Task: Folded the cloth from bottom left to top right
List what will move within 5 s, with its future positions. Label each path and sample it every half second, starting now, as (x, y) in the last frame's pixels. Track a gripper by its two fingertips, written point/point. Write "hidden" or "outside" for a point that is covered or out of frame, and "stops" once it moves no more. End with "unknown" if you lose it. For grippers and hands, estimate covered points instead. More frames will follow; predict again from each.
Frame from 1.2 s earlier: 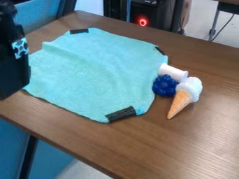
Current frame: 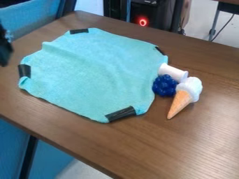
turquoise cloth with black tape: (97, 73) (97, 73) (97, 73) (97, 73) (97, 73) (96, 73) (95, 73) (98, 72) (102, 72) (110, 69) (113, 63)
black robot gripper: (3, 66)/(7, 62) (5, 65)/(9, 62) (11, 67)/(15, 63) (17, 69)/(20, 64) (20, 72)/(24, 67) (19, 75)/(24, 70) (18, 78)/(24, 74) (22, 67)/(28, 64) (28, 47)/(35, 43) (57, 29)/(64, 26) (96, 16)/(102, 14)

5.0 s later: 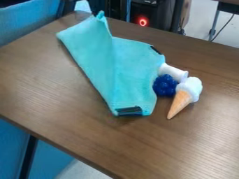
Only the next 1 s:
turquoise cloth with black tape: (113, 63) (115, 59) (117, 60)
black robot gripper: (96, 16)/(102, 14) (112, 16)/(119, 14) (122, 17)/(132, 16)

